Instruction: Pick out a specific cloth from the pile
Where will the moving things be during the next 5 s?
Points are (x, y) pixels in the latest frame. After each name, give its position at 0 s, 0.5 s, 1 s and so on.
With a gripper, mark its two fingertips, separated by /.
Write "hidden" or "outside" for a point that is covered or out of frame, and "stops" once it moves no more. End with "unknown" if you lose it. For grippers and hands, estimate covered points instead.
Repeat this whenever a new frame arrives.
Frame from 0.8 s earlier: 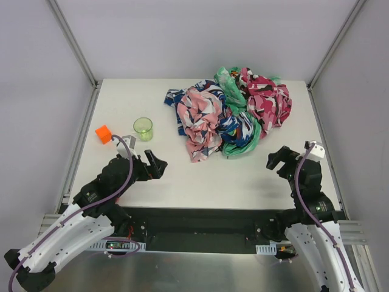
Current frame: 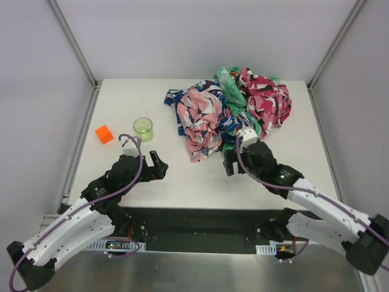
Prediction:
black cloth: hidden hidden hidden hidden (227, 120) (228, 119) (230, 118) (231, 117) (224, 125) (163, 152) (190, 136)
pink patterned cloth: (200, 122) (200, 122) (202, 117) (204, 110) (205, 95) (212, 74) (216, 66) (218, 66) (225, 70) (233, 74) (235, 78)
blue patterned cloth: (208, 112) (208, 112) (208, 107) (206, 102) (204, 96) (202, 90) (203, 87) (203, 86) (209, 88) (215, 92) (218, 93)
green cloth: (239, 111) (239, 111) (240, 105) (238, 100) (237, 94) (239, 87) (241, 83) (242, 83) (247, 89) (254, 94) (258, 98)
magenta camouflage cloth: (267, 101) (267, 101) (268, 95) (268, 90) (269, 86) (271, 86) (272, 85) (272, 85) (279, 87) (286, 89) (288, 89)
orange and black patterned cloth: (237, 77) (237, 77) (238, 73) (239, 70) hidden (260, 109) (260, 109) (260, 109) (266, 110) hidden hidden
left gripper: (153, 151)/(142, 156) (151, 154)/(140, 158) (151, 154)/(140, 159) (151, 153)/(140, 158) (164, 142)/(152, 146) (200, 114)/(190, 114) (221, 106)/(212, 108) (222, 109)/(218, 110) (198, 112)/(194, 111) (157, 111)/(152, 109) (178, 109)/(174, 107)
right gripper: (229, 176)/(241, 173) (203, 157)/(214, 161) (208, 136)/(216, 140) (220, 121)/(226, 124) (226, 101)/(230, 103) (235, 81)/(239, 83) (241, 75)/(244, 77) (242, 75)/(245, 77) (250, 78)/(253, 80) (256, 82)/(259, 84) (258, 84)/(262, 86)

